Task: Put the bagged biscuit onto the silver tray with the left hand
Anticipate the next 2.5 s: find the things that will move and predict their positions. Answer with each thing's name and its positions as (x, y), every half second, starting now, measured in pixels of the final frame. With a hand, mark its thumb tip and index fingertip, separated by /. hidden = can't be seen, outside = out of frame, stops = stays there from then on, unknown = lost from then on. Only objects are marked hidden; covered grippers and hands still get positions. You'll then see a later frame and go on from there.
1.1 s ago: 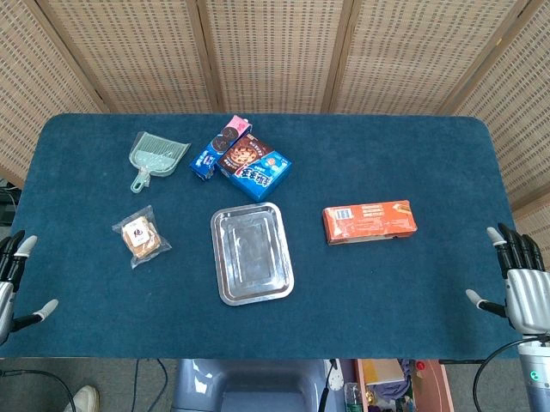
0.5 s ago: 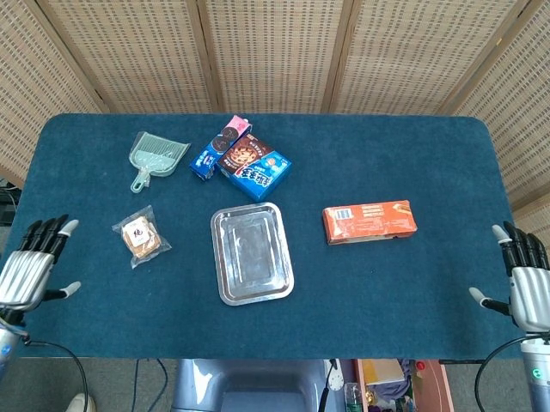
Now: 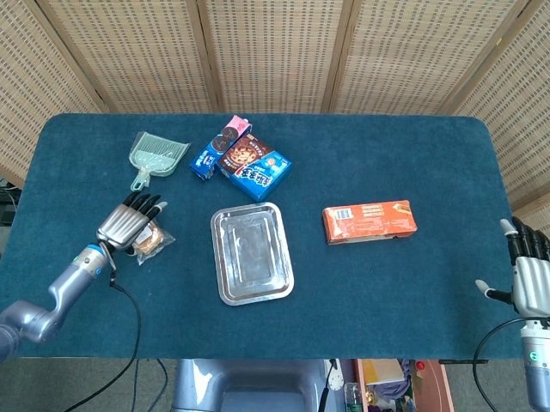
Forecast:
clear bagged biscuit: (146, 238) (147, 237) (199, 241) (236, 254) (245, 254) (245, 253)
left robot hand: (137, 252)/(166, 203) (141, 250)/(162, 217) (188, 253)/(213, 219) (225, 266)/(252, 234) (221, 252)/(250, 204) (108, 265)/(106, 203)

